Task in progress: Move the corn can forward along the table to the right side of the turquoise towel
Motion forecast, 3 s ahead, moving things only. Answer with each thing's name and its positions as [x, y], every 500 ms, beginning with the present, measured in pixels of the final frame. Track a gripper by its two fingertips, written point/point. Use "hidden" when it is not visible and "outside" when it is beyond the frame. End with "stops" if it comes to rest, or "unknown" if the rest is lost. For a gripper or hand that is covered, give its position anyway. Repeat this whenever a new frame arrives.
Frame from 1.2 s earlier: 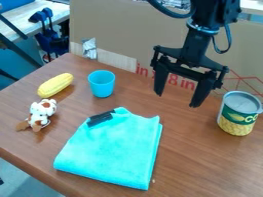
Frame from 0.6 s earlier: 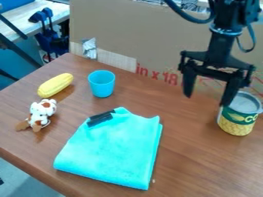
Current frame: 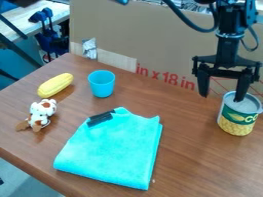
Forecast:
green and yellow corn can: [239, 114] [239, 114] [239, 114] [236, 117] [225, 132] [212, 150] [205, 161]
black robot gripper: [204, 97]/[237, 102] [207, 98]/[239, 101] [211, 101]/[241, 105] [208, 108]/[238, 112] [195, 121]/[228, 127] [181, 135]/[217, 144] [173, 144]/[210, 155]

